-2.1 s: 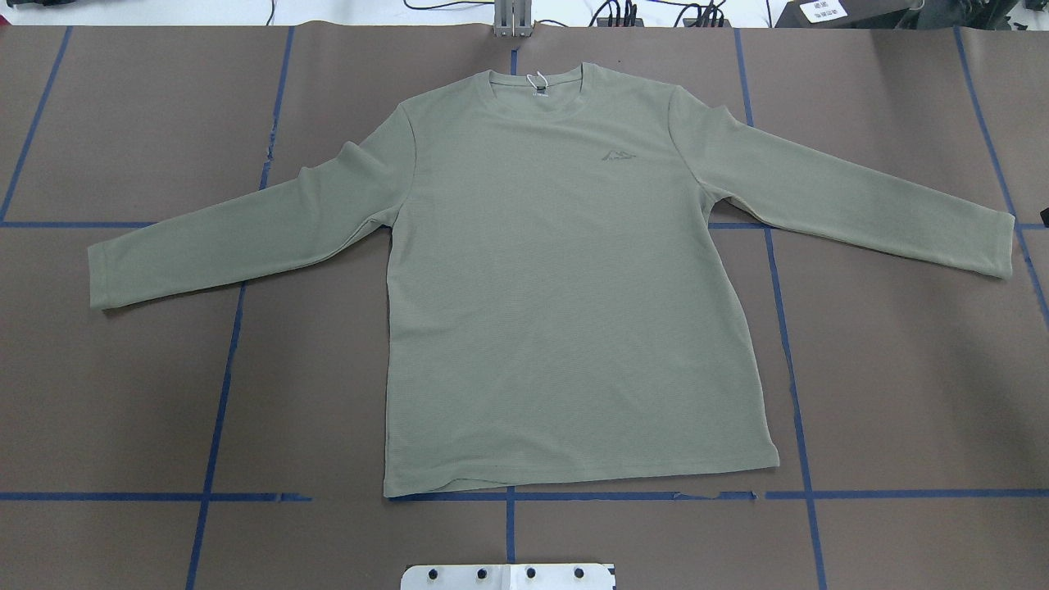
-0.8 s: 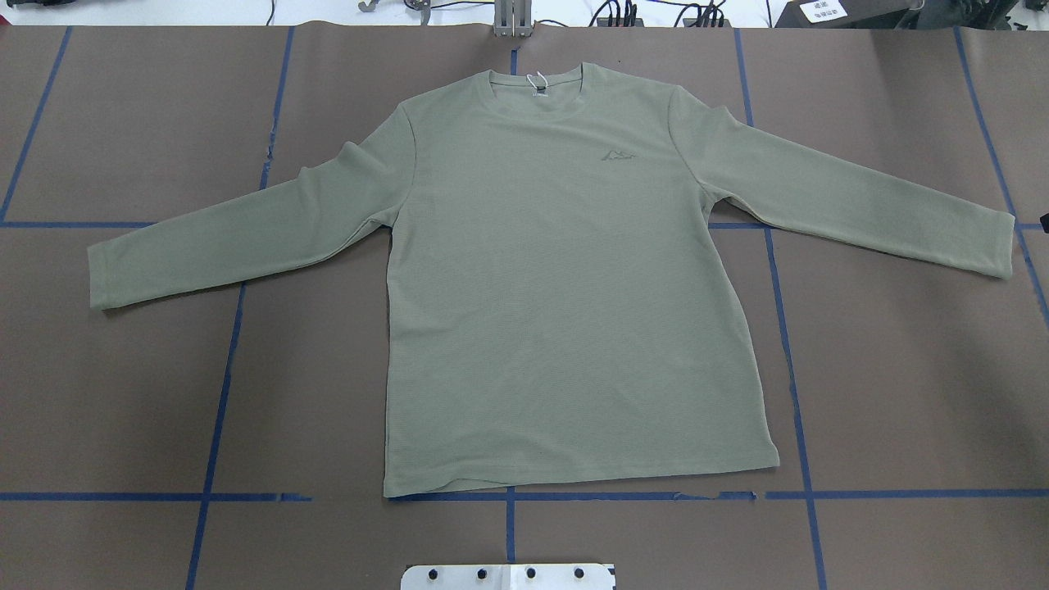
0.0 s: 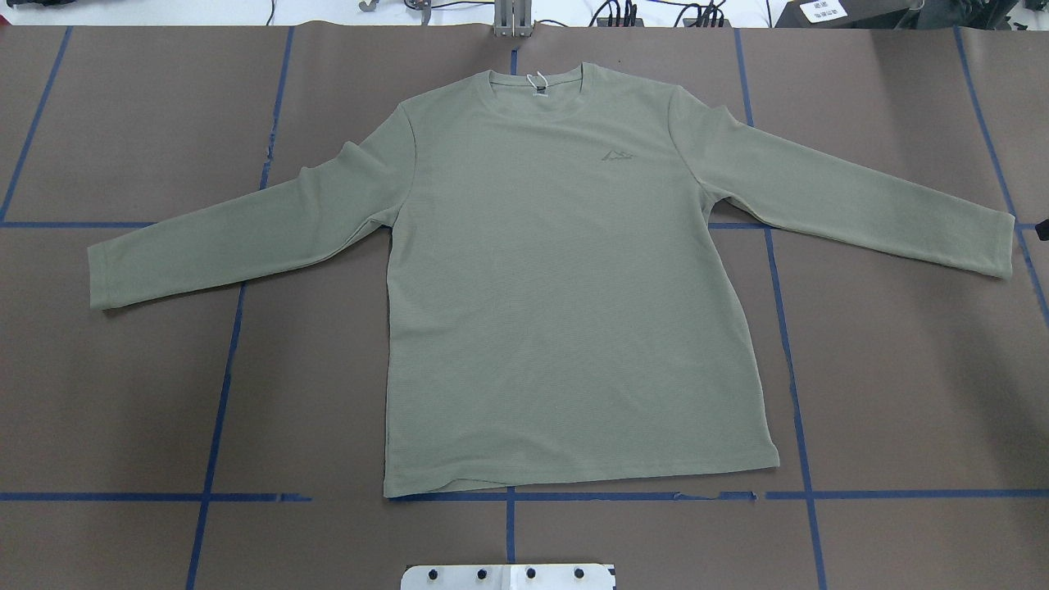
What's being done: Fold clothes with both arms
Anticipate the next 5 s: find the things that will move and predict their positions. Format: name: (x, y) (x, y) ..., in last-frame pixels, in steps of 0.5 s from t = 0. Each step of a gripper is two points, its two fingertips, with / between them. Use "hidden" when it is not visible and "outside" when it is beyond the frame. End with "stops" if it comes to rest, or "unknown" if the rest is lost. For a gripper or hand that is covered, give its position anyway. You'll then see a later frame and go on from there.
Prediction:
robot's right gripper: (1028, 229)/outside (1004, 210)/outside (990, 214)/(1038, 214) (990, 207)/(1037, 213) (994, 208)/(1039, 216) (992, 211)/(1035, 219) (987, 214)/(1025, 221) (999, 221)/(1010, 223) (1000, 217)/(1001, 217) (972, 197)/(974, 197) (808, 177)/(810, 178)

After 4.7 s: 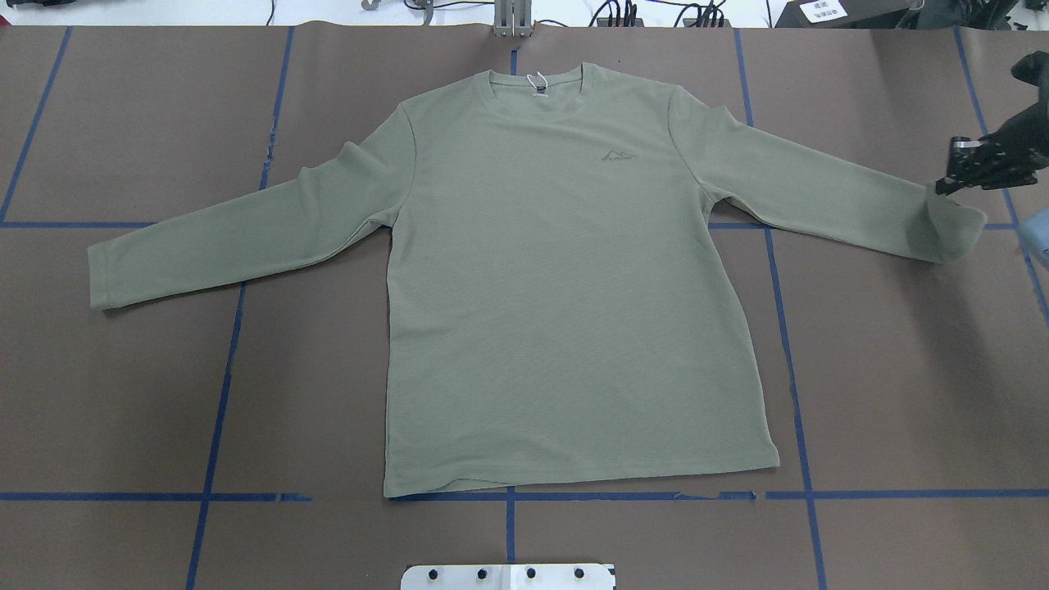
green long-sleeve shirt: (556, 272) (534, 277) (523, 279) stops
robot's left gripper: outside outside outside outside outside outside/(29, 229) (57, 252)/(101, 255) (79, 253)/(116, 255) (83, 251)/(117, 254) (86, 252)/(114, 254) (121, 241)/(123, 241)
robot's right gripper: (924, 189)/(926, 189) (711, 164)/(713, 165) (479, 149)/(480, 150) (391, 173)/(397, 176) (339, 175)/(382, 196) (380, 162)/(440, 196) (438, 175)/(497, 210) (447, 178)/(506, 213) stops

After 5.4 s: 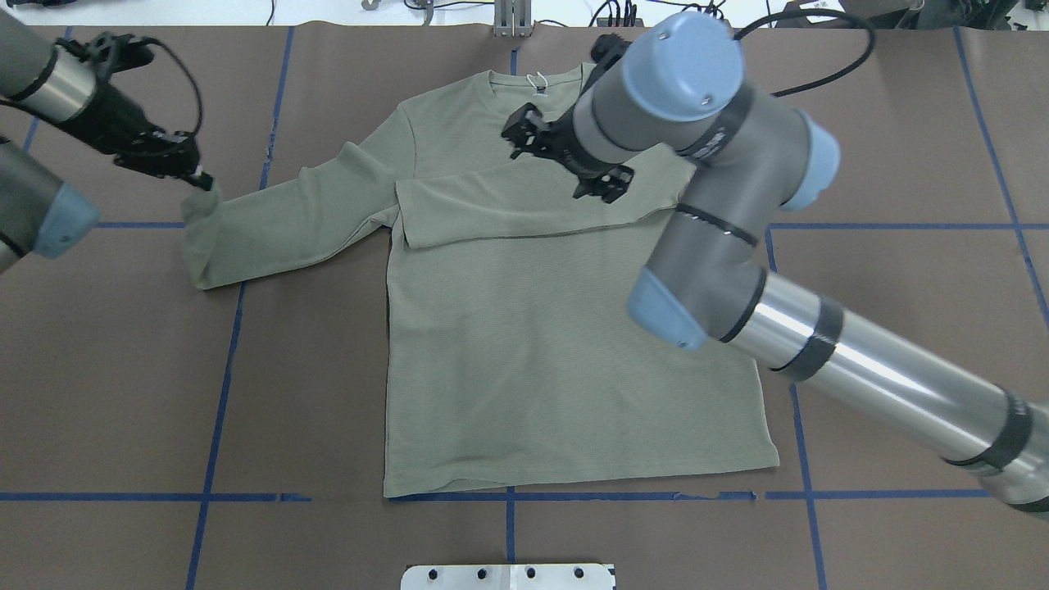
green long-sleeve shirt: (529, 280) (548, 281) (559, 282) stops
robot's left gripper: (202, 193)/(204, 193) (404, 153)/(406, 152) (593, 129)/(595, 128) (659, 142)/(664, 140) (671, 143)/(706, 126) (584, 206)/(619, 190) (509, 243)/(543, 228) (487, 250)/(520, 235) (478, 253)/(511, 238) stops
robot's right gripper: (513, 156)/(570, 192) (700, 124)/(758, 157) (790, 150)/(848, 179) (813, 171)/(871, 196) (781, 200)/(839, 222) (684, 285)/(742, 307) (700, 367)/(757, 389) (730, 402)/(782, 433) (738, 426)/(788, 455) (748, 441)/(790, 464) (767, 455)/(778, 461)

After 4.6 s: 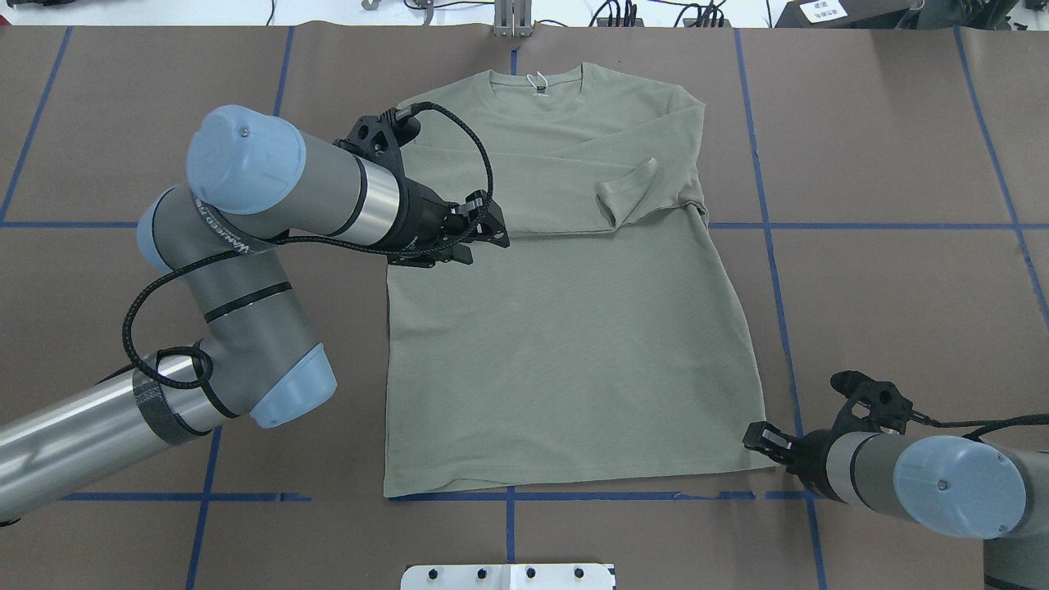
green long-sleeve shirt: (562, 284) (562, 284) (562, 284) (562, 284) (562, 284) (562, 284) (561, 288) (560, 292) (559, 297) (553, 323) (549, 325)
robot's left gripper: (473, 256)/(507, 240) (473, 256)/(507, 240) (466, 260)/(500, 243) (422, 347)/(460, 330) (377, 464)/(415, 445) (369, 490)/(406, 472) (378, 496)/(409, 481) (394, 489)/(395, 489) (373, 503)/(374, 503) (335, 526)/(336, 526) (353, 495)/(353, 495)
robot's right gripper: (749, 441)/(790, 465) (769, 457)/(776, 461) (766, 462)/(767, 462) (774, 465)/(775, 465) (780, 466)/(781, 466) (780, 466)/(781, 466) (780, 466)/(781, 467) (778, 467)/(779, 468) (770, 482)/(770, 483) (761, 543)/(762, 543) (765, 530)/(766, 531)

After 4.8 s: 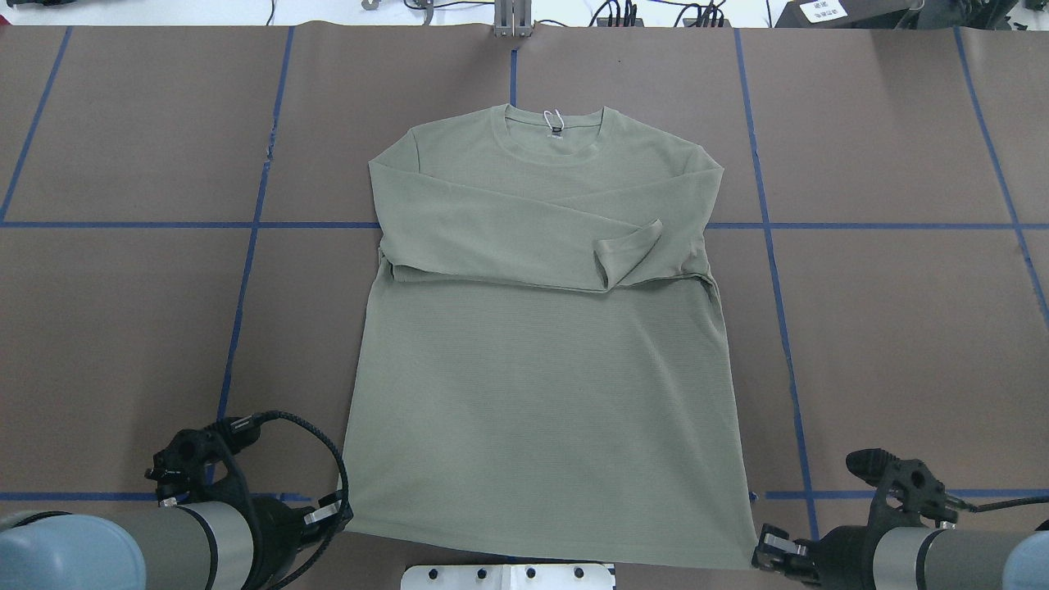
green long-sleeve shirt: (549, 341) (547, 292) (546, 245) (546, 230) (546, 221) stops
robot's left gripper: (336, 521)/(336, 520) (383, 377)/(383, 377) (368, 226)/(369, 226) (376, 171)/(376, 171) (376, 145)/(376, 145) (370, 137)/(370, 137) (364, 139)/(371, 135) (361, 134)/(384, 122) stops
robot's right gripper: (757, 558)/(758, 558) (770, 437)/(771, 437) (734, 242)/(735, 242) (715, 159)/(716, 159) (708, 143)/(709, 143) (712, 137)/(713, 137) (697, 134)/(713, 138) (693, 199)/(730, 215) (693, 269)/(733, 295) (695, 288)/(732, 313) (711, 301)/(715, 304)

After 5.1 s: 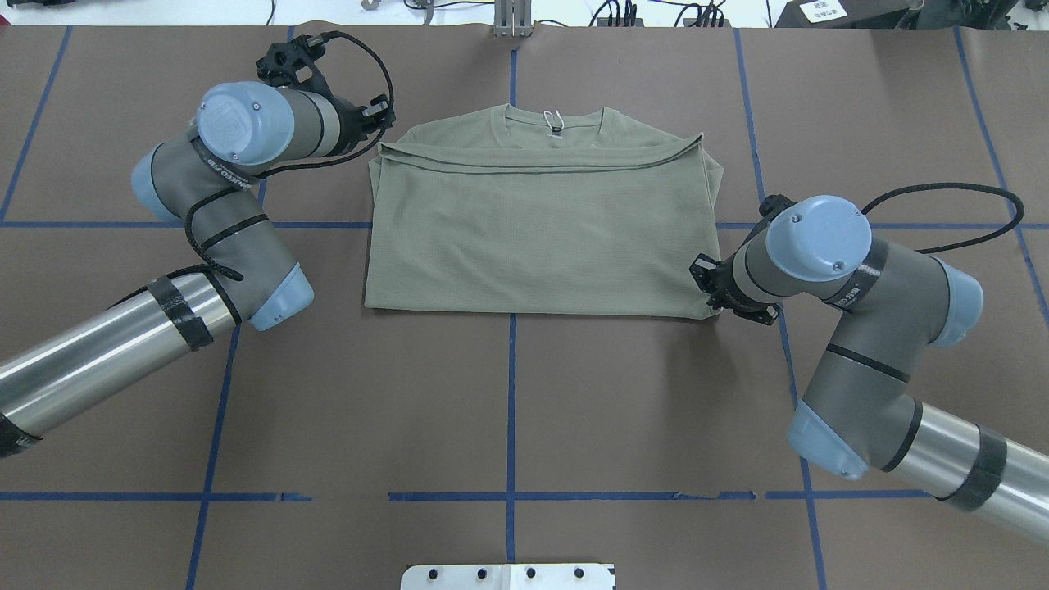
green long-sleeve shirt: (546, 218) (581, 294) (616, 369) (633, 406) (633, 406) (633, 406) (633, 406) (634, 406) (606, 370) (571, 324) (544, 290)
robot's left gripper: (366, 134)/(389, 122) (379, 131)/(402, 119) (395, 163)/(419, 149) (405, 217)/(433, 199) (400, 315)/(432, 292) (407, 367)/(440, 345) (413, 378)/(443, 359) (422, 367)/(439, 356) (419, 324)/(420, 324) (425, 197)/(425, 196) (445, 105)/(446, 104)
robot's right gripper: (714, 304)/(715, 305) (726, 395)/(727, 396) outside outside (673, 441)/(733, 488) (677, 380)/(732, 427) (680, 378)/(735, 424) (680, 378)/(734, 424) (675, 379)/(729, 425) (665, 377)/(719, 422) (639, 370)/(693, 415)

